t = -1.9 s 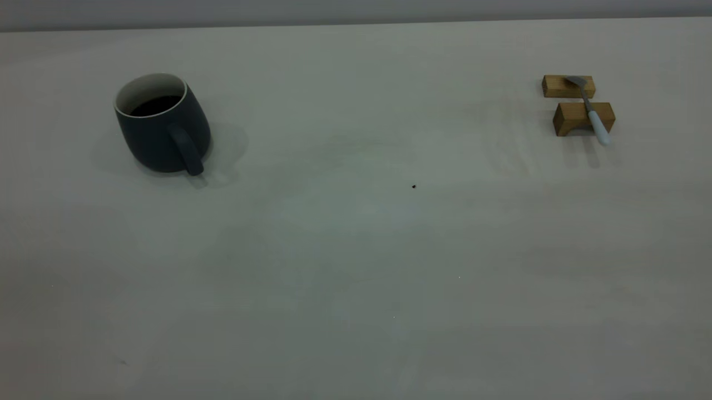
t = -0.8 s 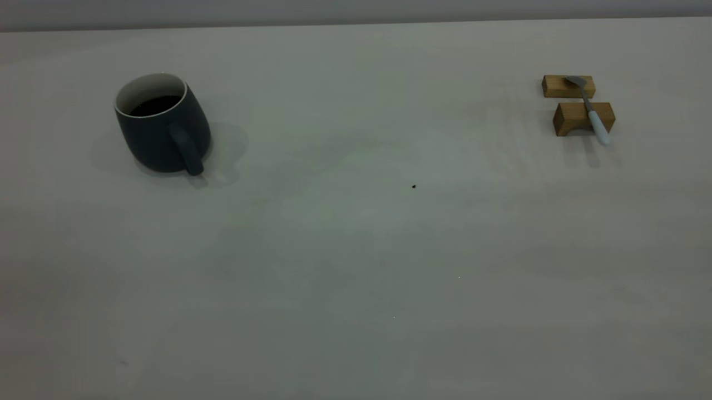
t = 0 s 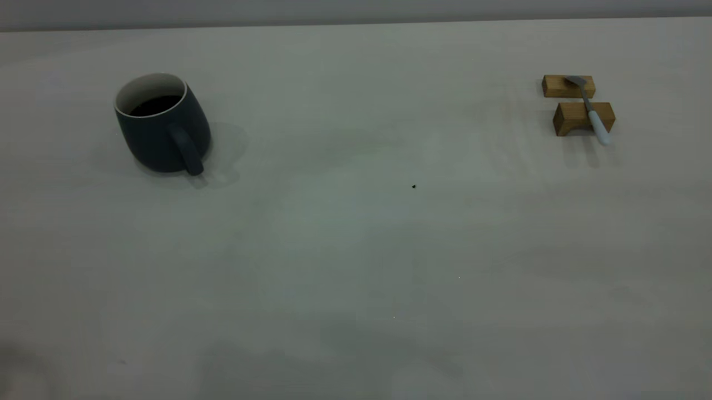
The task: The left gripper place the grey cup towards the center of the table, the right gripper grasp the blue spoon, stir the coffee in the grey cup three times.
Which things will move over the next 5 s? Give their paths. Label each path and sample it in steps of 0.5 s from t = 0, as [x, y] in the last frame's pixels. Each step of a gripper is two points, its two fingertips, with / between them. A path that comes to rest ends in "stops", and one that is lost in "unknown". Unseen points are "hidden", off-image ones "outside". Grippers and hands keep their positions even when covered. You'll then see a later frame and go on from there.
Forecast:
dark grey cup: [162, 123] [162, 123] [162, 123] [166, 124] [188, 125] [275, 129] [324, 129] [330, 129] stops
robot's left gripper: outside outside [12, 57]/[10, 101] [88, 84]/[79, 126] [147, 92]/[138, 133] [232, 97]/[226, 139] [283, 90]/[284, 134] outside/[190, 25] outside outside outside

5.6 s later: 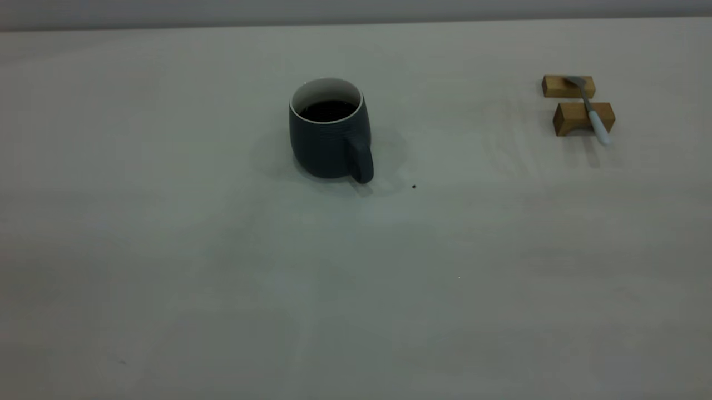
robot's right gripper: outside outside outside outside outside outside outside outside [685, 101]/outside [614, 139]/[666, 133] [584, 153]/[631, 147]

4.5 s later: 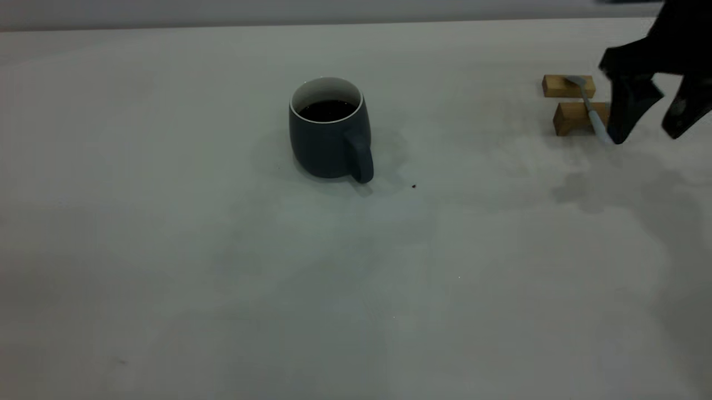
blue-handled spoon: [590, 109] [590, 109] [590, 109] [590, 109] hidden hidden hidden [320, 9] [307, 35] [307, 58] [319, 80]
robot's right gripper: [616, 138]/[668, 132] [585, 153]/[631, 147] [583, 154]/[626, 146] [597, 148]/[615, 143] [603, 80]/[614, 80] outside outside outside outside outside/[282, 7] [295, 36]/[292, 44]

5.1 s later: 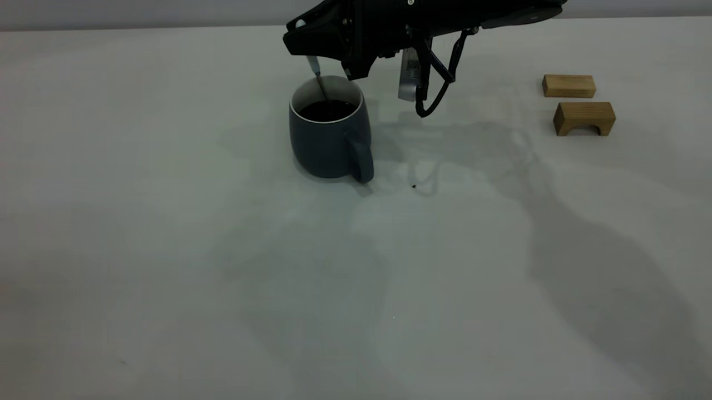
blue-handled spoon: [322, 86] [344, 90] [320, 98] [318, 88] [334, 98] [315, 102] [323, 99] [326, 111] [327, 116] [332, 118] [344, 118]
robot's right gripper: [298, 37]/[296, 46] [324, 45]/[323, 53] [309, 50]/[307, 55] [302, 37]/[302, 47] [326, 60]/[326, 68] [294, 50]/[293, 57] [312, 58]/[312, 67] [327, 72]/[329, 80] [328, 79]/[330, 87] [328, 76]/[334, 97] [360, 35]/[392, 75]

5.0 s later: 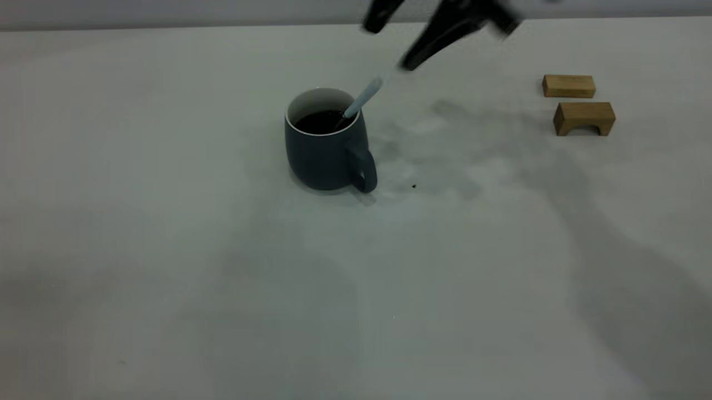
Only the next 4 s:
robot's right gripper: [370, 32]/[404, 69] outside outside outside outside outside outside outside outside

